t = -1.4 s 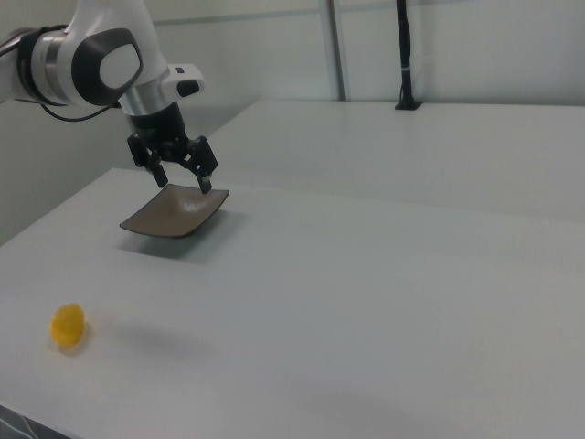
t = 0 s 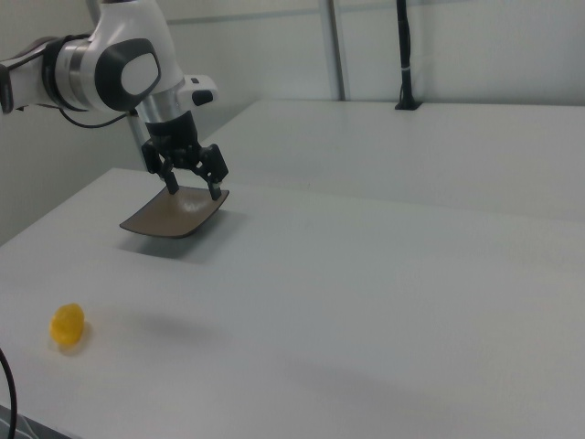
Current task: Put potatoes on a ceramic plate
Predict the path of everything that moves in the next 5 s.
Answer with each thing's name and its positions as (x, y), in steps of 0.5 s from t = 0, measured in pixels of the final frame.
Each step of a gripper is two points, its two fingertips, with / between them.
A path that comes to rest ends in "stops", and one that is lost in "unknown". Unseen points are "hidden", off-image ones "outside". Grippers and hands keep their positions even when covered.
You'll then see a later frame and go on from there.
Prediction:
yellow potato: (67, 325) (67, 325) (67, 325) (67, 325) (67, 325) (67, 325) (67, 325) (67, 325) (67, 325) (72, 314) (84, 286)
gripper: (216, 198)/(177, 193) (217, 195)/(178, 190) (212, 196)/(173, 191) (191, 201)/(151, 199) (131, 205)/(87, 206) (70, 201)/(21, 206) (50, 246)/outside (73, 282)/(27, 291) (86, 309)/(43, 318) (87, 323)/(45, 332) (78, 327)/(50, 334)

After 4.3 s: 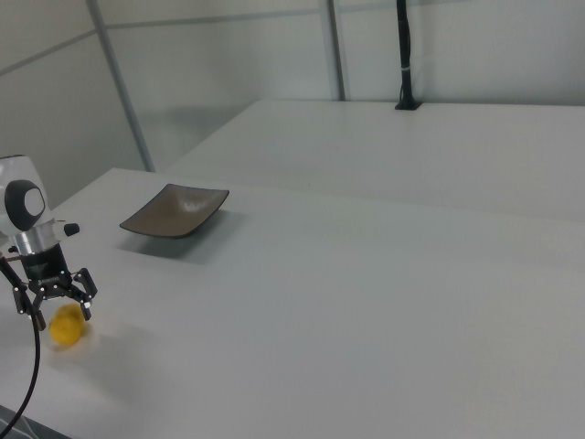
yellow potato: (67, 325) (79, 297) (92, 269) (104, 241) (140, 193) (157, 190) (168, 200) (176, 208) (177, 211) (179, 214) (182, 216)
gripper: (86, 319)/(43, 329) (80, 327)/(46, 335) (83, 314)/(55, 321) (120, 247)/(93, 250) (155, 192)/(129, 194) (183, 189)/(161, 188) (192, 201)/(171, 199) (191, 208)/(162, 205) (186, 191)/(154, 189) (198, 167)/(167, 162) (202, 167)/(173, 158)

